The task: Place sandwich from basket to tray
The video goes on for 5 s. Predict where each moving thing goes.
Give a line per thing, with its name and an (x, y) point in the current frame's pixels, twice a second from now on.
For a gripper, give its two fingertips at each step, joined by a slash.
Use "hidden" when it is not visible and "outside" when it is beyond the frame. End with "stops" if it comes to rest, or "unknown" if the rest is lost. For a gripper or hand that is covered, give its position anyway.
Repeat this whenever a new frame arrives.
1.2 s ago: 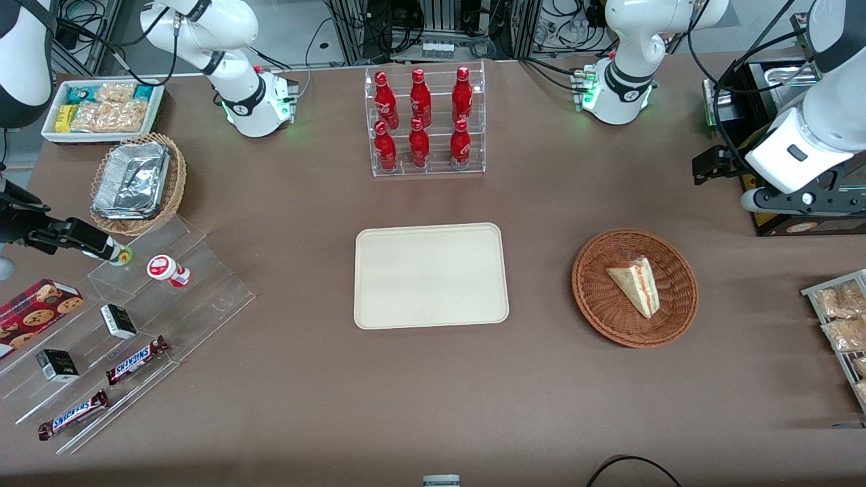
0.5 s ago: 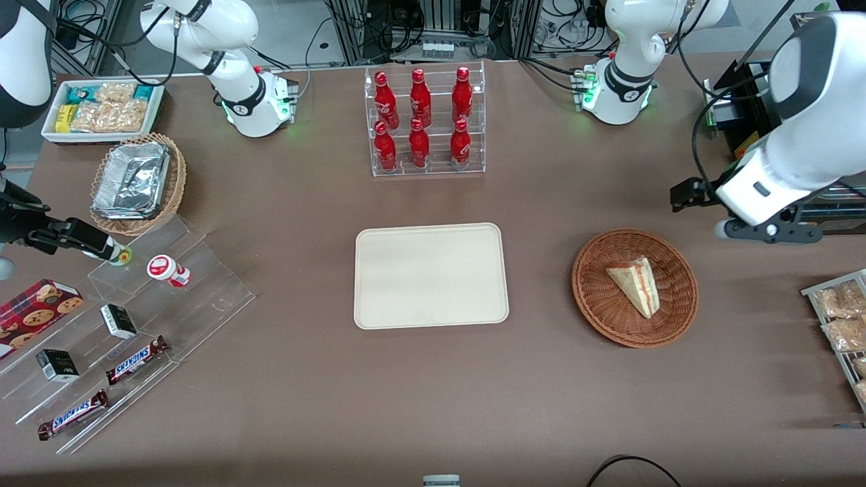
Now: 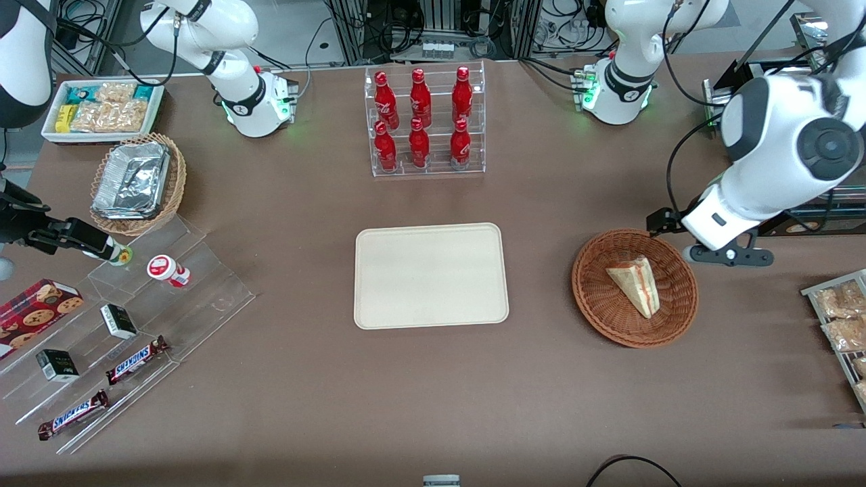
triangular sandwich: (636, 285) (636, 285) (636, 285) (636, 285) (636, 285) (636, 285) (638, 284) (633, 282) (593, 279) (531, 276) (471, 273)
gripper: (654, 233)/(699, 236) (641, 249)/(683, 251) (638, 256)/(677, 250) (634, 272)/(664, 252) (629, 277)/(659, 256) (622, 283)/(650, 264) (628, 276)/(643, 267) (637, 267)/(645, 262) (596, 265)/(602, 263) (526, 258)/(533, 257) (465, 255)/(471, 254)

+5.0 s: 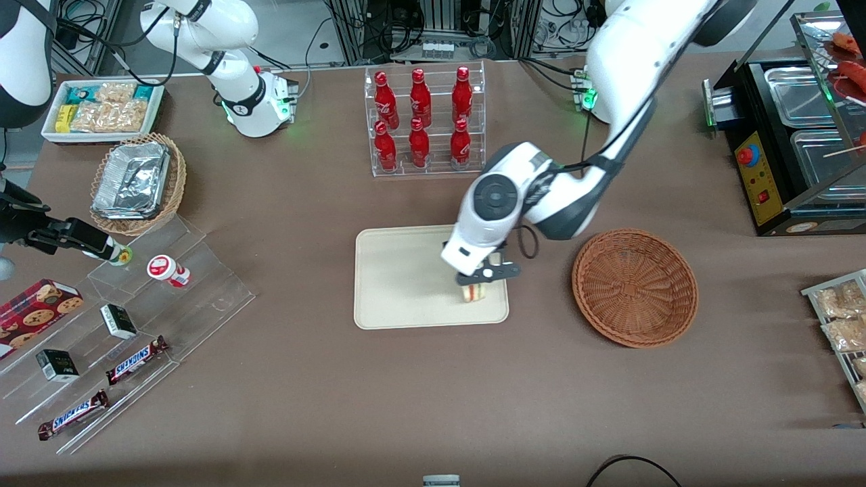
triangular sandwich: (471, 273) (459, 272) (447, 271) (436, 269) stops
gripper: (467, 255)/(473, 254) (436, 251)/(442, 250) (435, 254)/(441, 253) (431, 254)/(437, 253) (424, 257)/(441, 252) (411, 263)/(447, 254) (425, 268)/(464, 258) (490, 277)/(532, 265) (537, 271)/(583, 263) (588, 252)/(635, 248) (635, 204)/(686, 204)

